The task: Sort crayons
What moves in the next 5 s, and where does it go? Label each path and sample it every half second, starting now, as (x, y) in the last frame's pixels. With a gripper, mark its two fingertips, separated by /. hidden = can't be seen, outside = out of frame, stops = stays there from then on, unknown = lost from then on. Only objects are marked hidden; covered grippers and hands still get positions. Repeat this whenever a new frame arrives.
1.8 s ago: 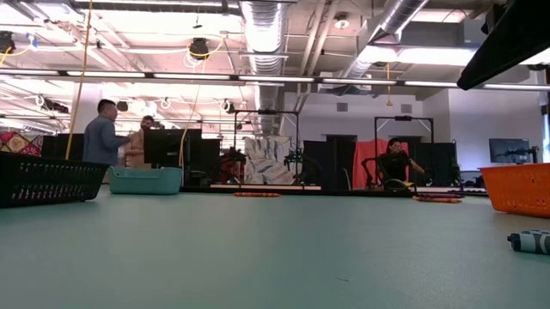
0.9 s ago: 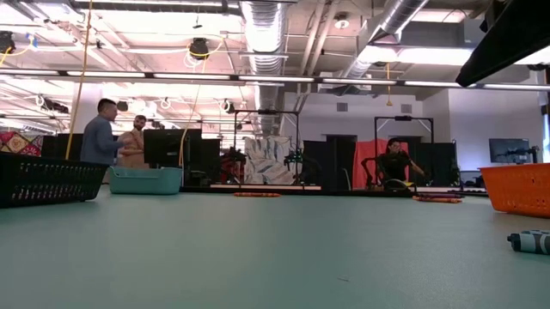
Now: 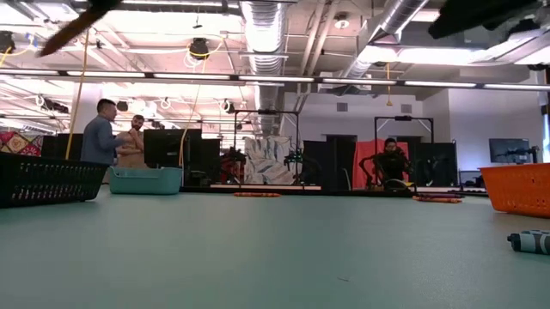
orange crayon: (79, 26) (230, 24) (268, 138) (298, 229) (298, 229) (305, 228) (311, 227) hidden hidden hidden hidden
robot's left gripper: outside outside (324, 55)/(324, 55) (245, 116)/(242, 116) (165, 142)/(142, 140) (142, 99)/(110, 98) (145, 95)/(112, 96) (154, 87)/(123, 88) (142, 134)/(110, 140) outside outside
robot's right gripper: (443, 14)/(431, 29) (421, 31)/(414, 40) (418, 76)/(415, 76) (422, 75)/(412, 77) (317, 156)/(303, 158) (305, 239)/(293, 231) (302, 243)/(301, 243) (377, 155)/(377, 155) outside outside outside

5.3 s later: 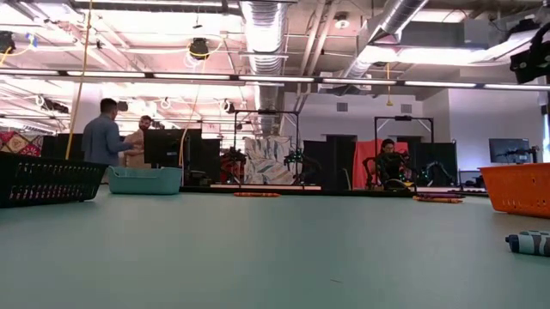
orange crayon: hidden hidden hidden hidden hidden hidden hidden hidden (14, 211) (14, 212) (28, 179)
robot's left gripper: outside outside outside outside outside outside outside outside outside outside (4, 195)/(3, 195)
robot's right gripper: outside outside (516, 38)/(510, 46) (499, 15)/(490, 28) (496, 6)/(487, 21) outside outside outside outside outside outside

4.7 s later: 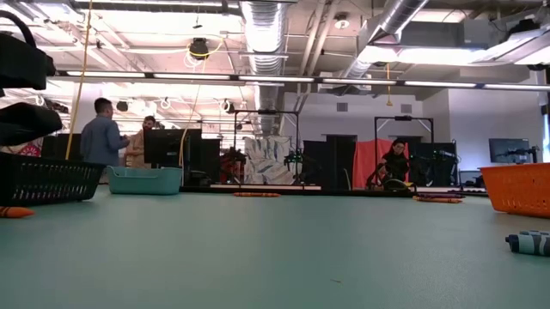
orange crayon: (14, 212) (40, 150) (81, 64) hidden hidden hidden hidden hidden hidden hidden (517, 88)
robot's left gripper: outside (31, 161)/(31, 161) (101, 66)/(101, 66) outside outside outside outside outside outside (149, 21)/outside (100, 15)/outside
robot's right gripper: outside outside outside outside outside outside outside outside outside (340, 66)/(340, 66) (486, 84)/(486, 84)

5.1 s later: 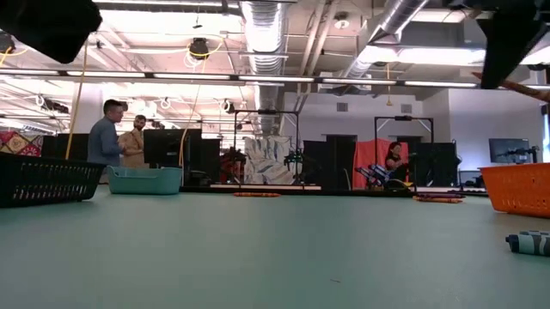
orange crayon: (517, 88) (535, 141) hidden hidden hidden hidden hidden hidden hidden hidden hidden
robot's left gripper: (93, 10)/outside (86, 66)/(21, 35) outside outside outside outside outside outside outside outside outside
robot's right gripper: (489, 86)/(489, 86) (517, 143)/(517, 143) (545, 163)/outside outside outside outside outside outside outside outside outside

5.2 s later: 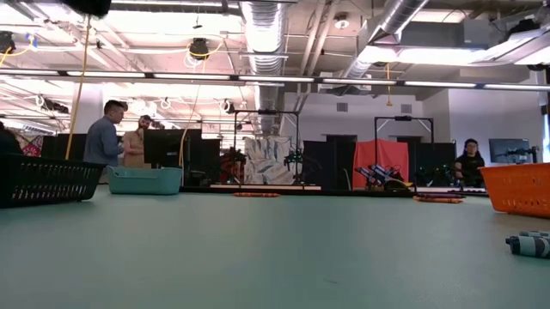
teal crayon: hidden hidden hidden hidden hidden (211, 51) (197, 76) (174, 119) (151, 161) hidden hidden
robot's left gripper: outside outside outside outside outside outside (191, 105)/(191, 105) (159, 136)/(159, 136) (149, 163)/(149, 164) (146, 169)/(143, 171) (157, 157)/(152, 162)
robot's right gripper: outside outside outside outside outside outside (412, 70)/(409, 63) (451, 75)/(447, 66) (535, 71)/(525, 65) outside outside

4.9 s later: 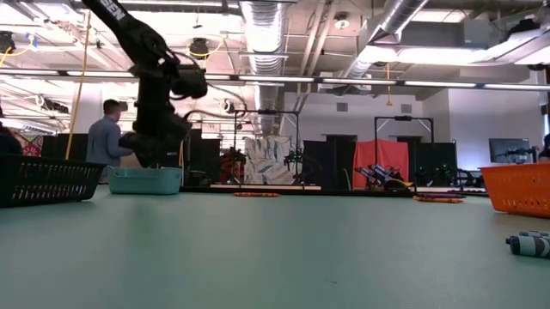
teal crayon: (537, 236) (537, 236) (537, 236) (537, 236) (538, 235) (539, 233) (544, 229) (520, 152) (435, 46) hidden hidden
robot's left gripper: (151, 161)/(146, 167) (185, 123)/(181, 126) (195, 78)/(185, 73) (198, 57)/(184, 52) (199, 56)/(184, 50) (205, 47)/(191, 41) (203, 42)/(188, 35) (207, 33)/(191, 23) (222, 23)/(207, 8) outside outside
robot's right gripper: outside outside outside outside outside outside outside outside (429, 36)/(429, 36) outside outside

